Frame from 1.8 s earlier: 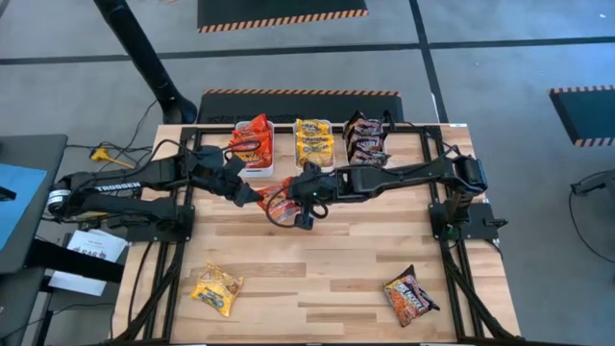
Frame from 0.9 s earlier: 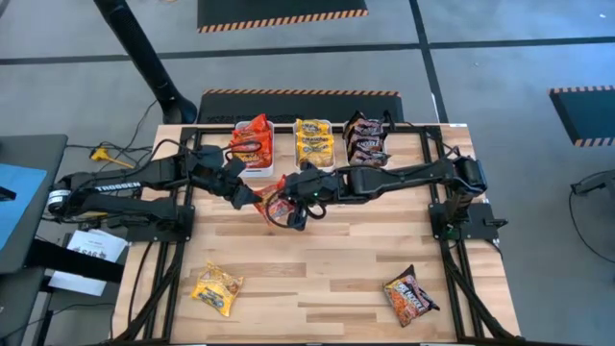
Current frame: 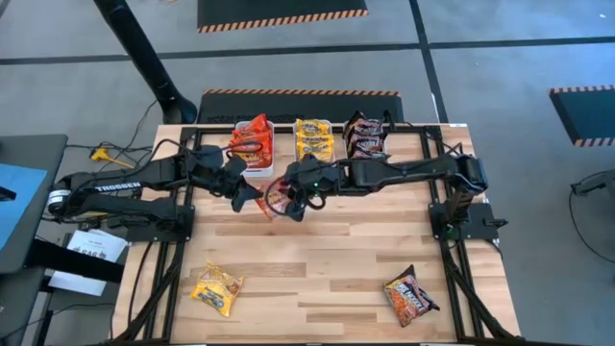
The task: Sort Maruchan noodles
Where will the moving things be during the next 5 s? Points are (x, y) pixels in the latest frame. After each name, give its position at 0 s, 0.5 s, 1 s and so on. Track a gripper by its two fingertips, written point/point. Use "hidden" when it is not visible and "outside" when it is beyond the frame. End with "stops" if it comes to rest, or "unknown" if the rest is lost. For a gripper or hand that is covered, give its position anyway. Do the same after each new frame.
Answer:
red noodle packet: (276, 197) (279, 184) (252, 154) (254, 153) stops
robot's left gripper: (263, 194)/(263, 194) (261, 182)/(261, 182) (239, 153)/(239, 153) (241, 150)/(241, 150) (245, 151)/(245, 151) (241, 151)/(244, 155) (238, 143)/(244, 148) (254, 162)/(258, 166) (253, 164)/(259, 168) (252, 159)/(256, 162) (259, 166)/(262, 169)
robot's right gripper: (278, 191)/(280, 184) (289, 163)/(295, 152) (303, 146)/(309, 136) (309, 138)/(315, 128) (310, 136)/(316, 126) (310, 136)/(316, 126) (308, 140)/(314, 129) stops

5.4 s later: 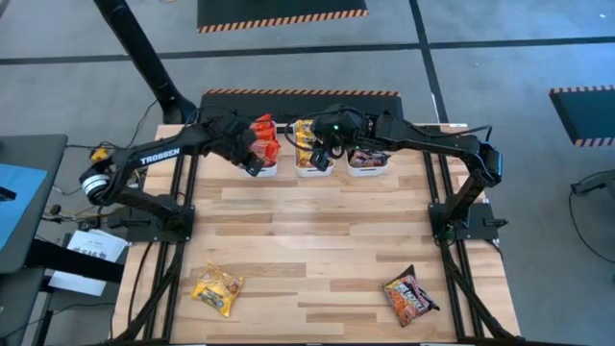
black noodle packet: (410, 296) (410, 296) (410, 296) (410, 296) (410, 296) (410, 296) (410, 296) (410, 296) (410, 296) (407, 293) (391, 275)
robot's left gripper: (256, 162)/(259, 164) (250, 163)/(253, 165) (252, 162)/(255, 164) (251, 160)/(254, 162) (253, 169)/(256, 173) (255, 182)/(258, 186) (256, 188)/(258, 192) (257, 193)/(258, 197) stops
robot's right gripper: (307, 143)/(313, 133) (306, 145)/(311, 135) (306, 145)/(311, 135) (308, 154)/(312, 143) (337, 185)/(343, 172) (367, 224)/(377, 212) (391, 267)/(403, 256) (410, 294)/(424, 286) (405, 303)/(419, 298) (404, 297)/(408, 296) (395, 283)/(395, 283)

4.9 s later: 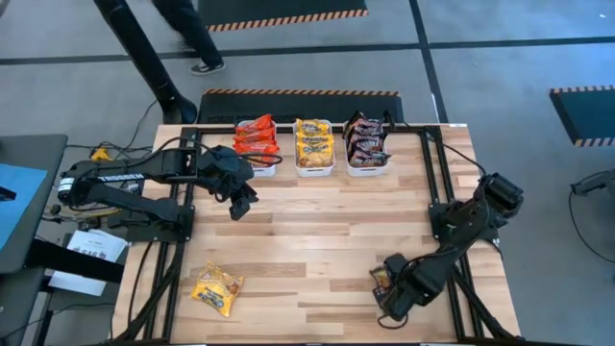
black noodle packet: (395, 284) (373, 235) (369, 169) (367, 147) stops
robot's left gripper: (257, 194)/(258, 198) (257, 194)/(258, 198) (257, 189)/(258, 193) (256, 182)/(258, 187) (254, 176)/(257, 180) (252, 168)/(255, 172) stops
robot's right gripper: (399, 290)/(399, 290) (378, 238)/(378, 238) (378, 174)/(378, 173) (385, 122)/(385, 121) (383, 121)/(383, 121) (377, 133)/(378, 132) (374, 142)/(376, 138) (370, 133)/(374, 127) (369, 136)/(373, 131) (361, 149)/(364, 143) (363, 143)/(366, 137)

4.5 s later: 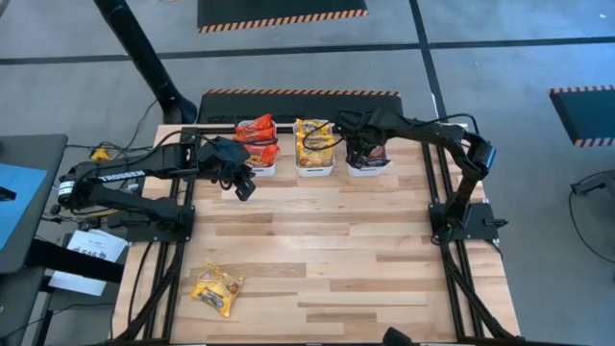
robot's left gripper: (252, 169)/(255, 173) (252, 169)/(255, 173) (244, 177)/(248, 181) (234, 209)/(239, 214) (215, 242)/(219, 249) (194, 266)/(196, 275) (204, 281)/(210, 287) (206, 275)/(214, 279) (221, 264)/(229, 266) (239, 261)/(245, 264) (224, 270)/(230, 273)
robot's right gripper: (361, 149)/(364, 143) (363, 143)/(366, 137) (365, 135)/(369, 129) (369, 137)/(373, 131) (372, 152)/(376, 146) (363, 177)/(367, 170) (361, 194)/(364, 187) (360, 198)/(364, 192) stops

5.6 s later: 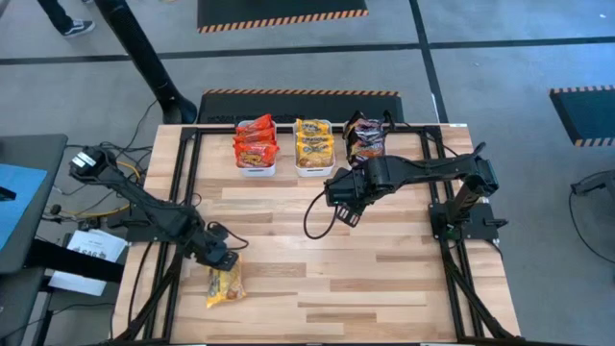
yellow noodle packet: (225, 282) (232, 279) (239, 276) stops
robot's left gripper: (219, 266)/(224, 268) (235, 257)/(239, 259) (253, 261)/(256, 264) (262, 263)/(265, 267) (246, 238)/(249, 243) (237, 227)/(240, 231) (233, 217)/(234, 221) (228, 210)/(230, 214) (223, 232)/(227, 236) (219, 269)/(223, 272) (218, 285)/(223, 288)
robot's right gripper: (355, 199)/(359, 192) (354, 199)/(358, 192) (351, 198)/(355, 192) (350, 200)/(354, 193) (339, 219)/(342, 212) (316, 225)/(318, 218) (283, 222)/(286, 209) (266, 245)/(270, 234) (264, 258)/(268, 247) (264, 260)/(270, 250) (262, 262)/(269, 253)

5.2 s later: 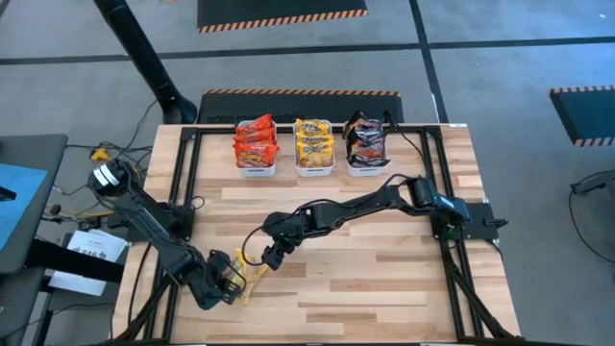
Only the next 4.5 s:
yellow noodle packet: (242, 275) (252, 272) (262, 268) (268, 266) (271, 266) (275, 266) (291, 238) (307, 194) (311, 167) (312, 151)
robot's left gripper: (223, 288)/(228, 291) (229, 280)/(234, 284) (239, 269)/(243, 273) (249, 264)/(253, 267) (251, 263)/(255, 267) (257, 265)/(261, 270) (255, 258)/(259, 263) (261, 225)/(265, 230) (255, 187)/(259, 191) (251, 172)/(256, 175)
robot's right gripper: (261, 262)/(269, 253) (259, 252)/(267, 243) (269, 254)/(278, 244) (275, 258)/(284, 250) (275, 259)/(281, 254) (279, 257)/(279, 257) (293, 241)/(294, 241) (306, 192)/(306, 192) (320, 143)/(320, 143) (318, 139)/(318, 138)

